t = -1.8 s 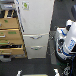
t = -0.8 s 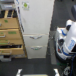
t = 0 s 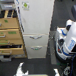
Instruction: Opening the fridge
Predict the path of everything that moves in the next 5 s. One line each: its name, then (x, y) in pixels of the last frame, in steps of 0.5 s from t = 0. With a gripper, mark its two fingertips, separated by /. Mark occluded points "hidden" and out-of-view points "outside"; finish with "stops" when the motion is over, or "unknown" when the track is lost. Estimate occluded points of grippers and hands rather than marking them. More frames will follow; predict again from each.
left gripper: (24, 63)/(28, 71) (28, 50)/(32, 57) (30, 40)/(35, 46) (28, 26)/(34, 31) (25, 20)/(32, 23) (22, 21)/(29, 23) (19, 21)/(26, 23) (18, 21)/(25, 23) (17, 21)/(24, 23) (18, 22)/(25, 23) (19, 22)/(25, 23)

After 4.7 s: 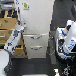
white fridge door: (35, 15) (35, 15) (35, 15) (35, 15) (35, 15) (35, 15) (35, 16) (34, 17) (34, 20) (35, 22) (37, 24)
left gripper: (19, 22)/(25, 23) (19, 23)/(25, 24) (20, 23)/(24, 24) (20, 24)/(24, 24) (20, 24)/(23, 24) (21, 24)/(22, 24) (21, 24)/(22, 25) (20, 26)/(21, 26) (16, 24)/(17, 25) (13, 24)/(14, 26) (10, 33)/(12, 38)

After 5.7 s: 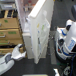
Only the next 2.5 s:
white fridge door: (41, 27) (50, 27) (59, 27) (65, 24) (65, 22) (65, 22)
left gripper: (23, 45)/(26, 51) (39, 44)/(42, 52) (55, 43)/(58, 52) (54, 41)/(57, 50) (36, 41)/(40, 47) (26, 42)/(30, 47)

